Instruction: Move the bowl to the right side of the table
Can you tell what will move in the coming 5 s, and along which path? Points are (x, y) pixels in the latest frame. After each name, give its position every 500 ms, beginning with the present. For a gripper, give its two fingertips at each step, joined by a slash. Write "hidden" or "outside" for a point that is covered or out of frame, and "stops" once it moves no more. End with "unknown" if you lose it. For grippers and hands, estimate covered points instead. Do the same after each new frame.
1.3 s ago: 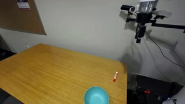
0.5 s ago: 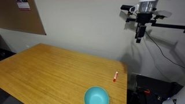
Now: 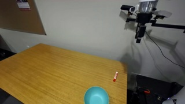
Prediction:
gripper: (136, 39)/(137, 43) (135, 38)/(136, 42) (129, 40)/(130, 45) (121, 46)/(122, 52) (116, 54)/(118, 62) (110, 61)/(112, 70) (105, 67)/(107, 78) (105, 69)/(107, 80) (101, 70)/(103, 81) (97, 75)/(98, 85) (97, 80)/(98, 91)

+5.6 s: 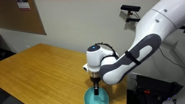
teal bowl: (97, 98) (97, 98) (97, 98) (94, 97) (89, 95) (89, 90) (89, 84) (90, 79) (91, 75) (94, 73) (96, 71)
gripper: (96, 83)/(97, 94) (94, 83)/(94, 93) (92, 85)/(92, 92) (91, 88)/(91, 89) (90, 85)/(90, 85) (92, 81)/(91, 81) (93, 76)/(93, 76) (95, 73)/(95, 73) (97, 71)/(97, 71) (100, 69)/(100, 69) (103, 68)/(102, 68)

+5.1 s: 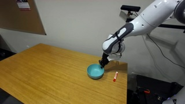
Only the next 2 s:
gripper: (103, 68)/(102, 68) (106, 66)/(101, 67) (112, 63)/(105, 64) (112, 59)/(106, 61) (110, 57)/(105, 62)

